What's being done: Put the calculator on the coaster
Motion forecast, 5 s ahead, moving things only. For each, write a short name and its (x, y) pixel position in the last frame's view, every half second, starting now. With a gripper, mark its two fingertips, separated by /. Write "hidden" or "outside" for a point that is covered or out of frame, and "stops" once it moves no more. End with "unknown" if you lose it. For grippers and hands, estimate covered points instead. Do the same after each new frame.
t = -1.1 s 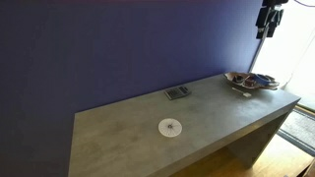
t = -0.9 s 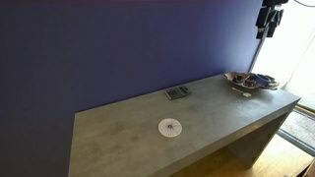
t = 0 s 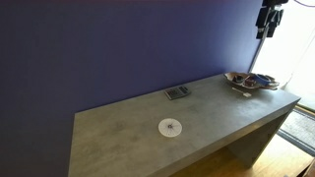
gripper: (269, 37)/(259, 39) (269, 37)/(259, 39) (256, 46)/(249, 47) (252, 53)/(245, 55) (245, 61)/(237, 62) (233, 92)/(220, 91) (227, 93)/(214, 90) (214, 92)/(203, 83) (209, 92)/(199, 83) (200, 90)/(192, 81) (193, 91)/(187, 82)

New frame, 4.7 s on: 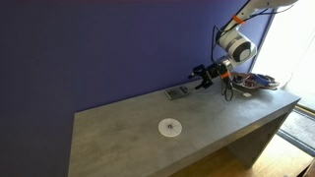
gray calculator: (178, 92) (176, 92) (176, 92) (175, 92) (174, 92) (179, 95) (184, 98) (184, 102) (180, 111) (171, 123) (168, 124)
gripper: (196, 89)/(189, 80) (190, 91)/(185, 85) (190, 92)/(184, 87) (186, 92)/(183, 89) (183, 90)/(182, 89) (189, 91)/(189, 90) (195, 94)/(195, 92) (193, 96)/(193, 94) (190, 103)/(190, 101) (178, 113)/(177, 112) (176, 115)/(175, 114)

